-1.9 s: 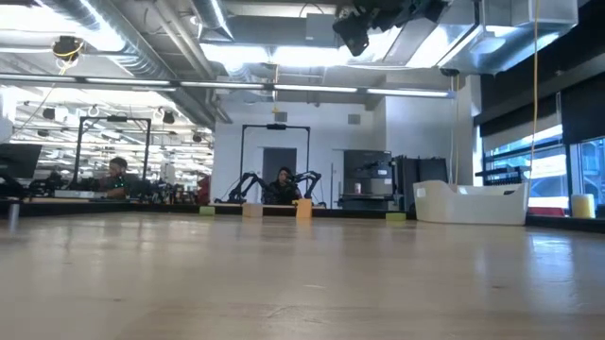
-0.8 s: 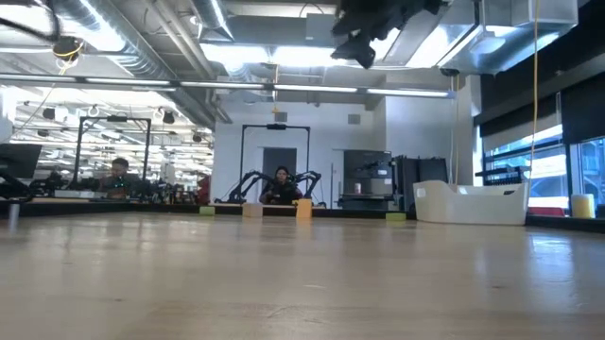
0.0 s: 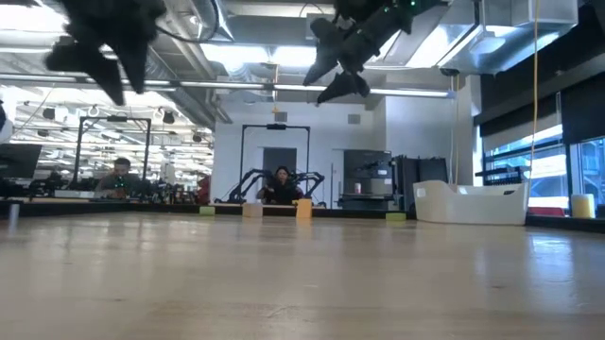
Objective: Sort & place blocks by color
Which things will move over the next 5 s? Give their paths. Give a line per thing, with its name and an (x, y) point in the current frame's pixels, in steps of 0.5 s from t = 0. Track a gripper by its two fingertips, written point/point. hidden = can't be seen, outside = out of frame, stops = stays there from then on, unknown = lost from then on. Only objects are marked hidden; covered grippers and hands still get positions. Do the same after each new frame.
robot's left gripper: (125, 104)/(141, 93) (203, 142)/(216, 134) (216, 177)/(228, 174) (207, 179)/(217, 179) (203, 193)/(218, 194) (203, 193)/(220, 194) (199, 206)/(216, 208) (194, 206)/(211, 209) (199, 211)/(215, 214) stops
robot's right gripper: (305, 85)/(318, 100) (318, 97)/(329, 110) stops

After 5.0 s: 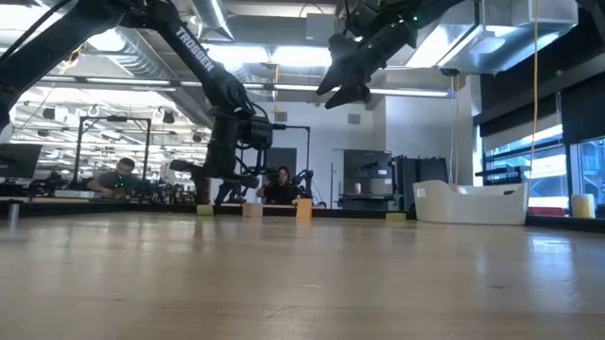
green block: (205, 210) (207, 202) (221, 168) (248, 113) (276, 58) (295, 18) (300, 12) (301, 11) (303, 14) (324, 22) (401, 18)
robot's left gripper: (203, 211)/(213, 213) (203, 210)/(211, 212) (225, 177)/(232, 177) (254, 109)/(257, 104) (289, 48)/(287, 38) (310, 11)/outside (315, 3)/outside outside outside (313, 30)/(309, 13) (305, 59)/(304, 52)
robot's right gripper: (318, 94)/(327, 107) (321, 97)/(328, 108) (341, 81)/(342, 90) (342, 47)/(336, 56) (325, 10)/(310, 13) (314, 2)/(297, 4) (310, 4)/(294, 6) (302, 1)/(291, 2) (298, 4)/(294, 4) (308, 19)/(305, 19) (374, 13)/(374, 16)

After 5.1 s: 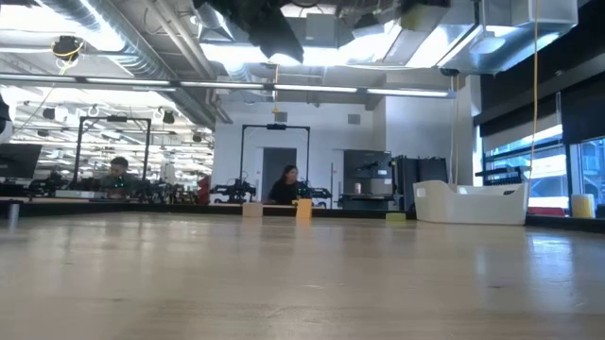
robot's left gripper: (305, 59)/(304, 53) (305, 59)/(303, 54) (303, 51)/(297, 44) (299, 58)/(292, 51) (298, 62)/(292, 56) (298, 62)/(292, 55) (295, 69)/(291, 64) (266, 108)/(274, 105) (257, 170)/(267, 169) (250, 195)/(261, 196) (250, 196)/(261, 198)
robot's right gripper: (397, 13)/(397, 18) outside outside outside outside outside outside (529, 14)/(534, 30) outside outside outside/(442, 1)

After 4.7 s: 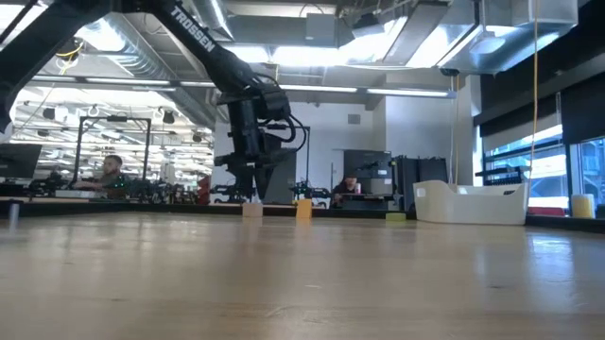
tan wooden block: (252, 210) (252, 210) (253, 210) (280, 173) (314, 92) (331, 43) (338, 19) stops
robot's left gripper: (251, 196)/(262, 197) (249, 202)/(260, 204) (251, 216)/(261, 217) (276, 186)/(281, 184) (324, 87)/(323, 79) (344, 40)/(338, 29) (349, 19)/(341, 5) (347, 25)/(340, 13) (347, 28)/(340, 15) (347, 11)/outside (347, 14)/(339, 0)
robot's right gripper: outside outside/(442, 2) outside/(443, 1) outside (416, 16)/(410, 16) (375, 25)/(367, 21) (353, 15)/(344, 12) (348, 19)/(342, 17) (349, 19)/(339, 17) (347, 23)/(335, 20) (342, 24)/(334, 22)

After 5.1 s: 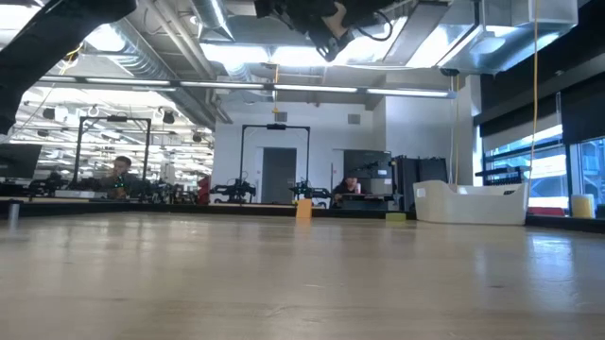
tan wooden block: (337, 20) (363, 38) (429, 101) (479, 162) hidden hidden hidden hidden hidden hidden hidden
robot's left gripper: (347, 26)/(339, 13) (322, 89)/(318, 78) (308, 99)/(306, 89) (308, 99)/(306, 90) (310, 98)/(308, 90) (305, 104)/(305, 97) (299, 160)/(313, 155) (300, 184)/(315, 181) (294, 199)/(310, 197) (300, 205)/(316, 202) (300, 212)/(315, 209)
robot's right gripper: (343, 27)/(335, 24) (365, 44)/(361, 42) (428, 101)/(431, 98) (481, 173)/(487, 171) (480, 189)/(488, 187) (474, 181)/(485, 178) (435, 110)/(447, 111) (426, 72)/(437, 75) stops

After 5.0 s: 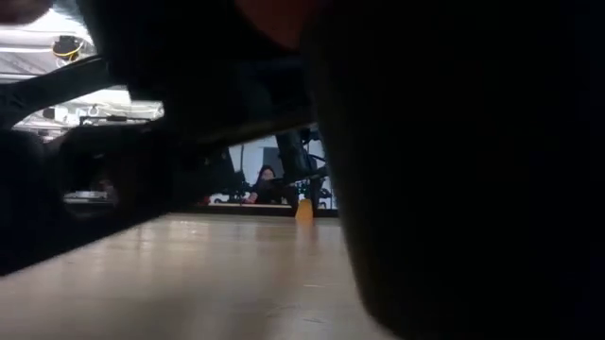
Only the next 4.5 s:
orange triangular block: (304, 209) (301, 209) (287, 161) (268, 68) (227, 7) hidden hidden hidden hidden hidden
robot's left gripper: (300, 212)/(315, 209) (299, 214)/(306, 213) (295, 166)/(300, 163) (284, 78)/(287, 72) (228, 5)/outside outside outside outside outside outside
robot's right gripper: (423, 70)/(434, 73) (423, 70)/(433, 73) (422, 70)/(433, 73) (421, 69)/(431, 73) (421, 69)/(431, 73) (404, 33)/(402, 46) (403, 10)/(395, 26) (405, 11)/(397, 27) (429, 13)/(419, 32) outside/(423, 20)

